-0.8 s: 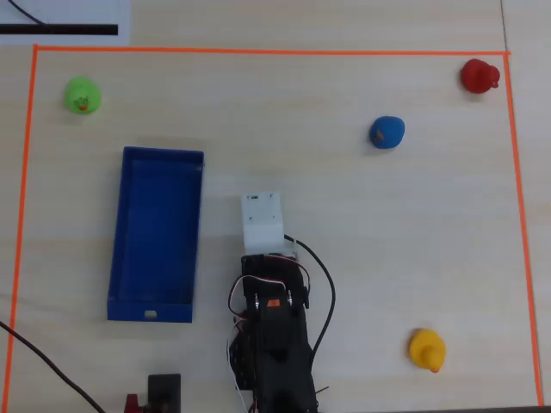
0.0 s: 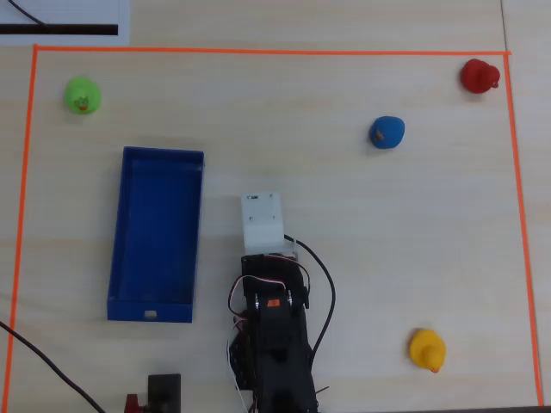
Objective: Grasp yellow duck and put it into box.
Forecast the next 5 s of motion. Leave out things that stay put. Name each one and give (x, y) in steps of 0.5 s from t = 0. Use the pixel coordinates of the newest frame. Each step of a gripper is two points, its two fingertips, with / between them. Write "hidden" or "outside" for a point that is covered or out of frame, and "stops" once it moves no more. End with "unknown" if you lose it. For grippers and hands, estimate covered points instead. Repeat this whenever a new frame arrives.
gripper: (266, 257)/(266, 257) (266, 257)/(266, 257) (266, 257)/(266, 257) (266, 257)/(266, 257) (269, 257)/(269, 257) (281, 196)/(281, 196) (445, 168)/(445, 168) (489, 370)/(489, 370) (418, 380)/(422, 357) (449, 401)/(461, 354) (437, 377)/(443, 330)

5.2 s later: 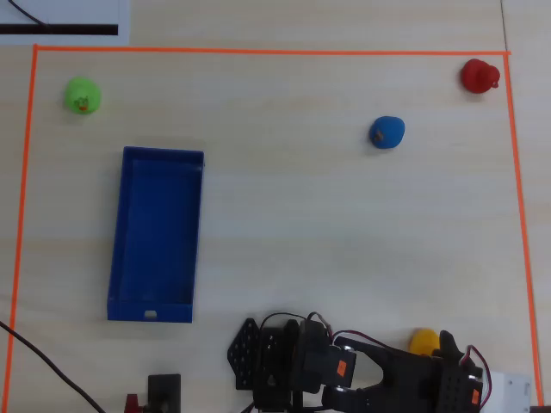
yellow rubber duck: (427, 349) (431, 338) (434, 327) (435, 281) (278, 180) (168, 220) hidden (164, 231) stops
gripper: (437, 386)/(442, 339) (428, 386)/(431, 348) (427, 382)/(427, 376) (442, 296)/(440, 290) (287, 192)/(282, 190) (181, 231)/(175, 231) (173, 232)/(168, 233) (183, 198)/(157, 198) (276, 216)/(276, 216) (261, 256)/(261, 256) (263, 258)/(263, 258)

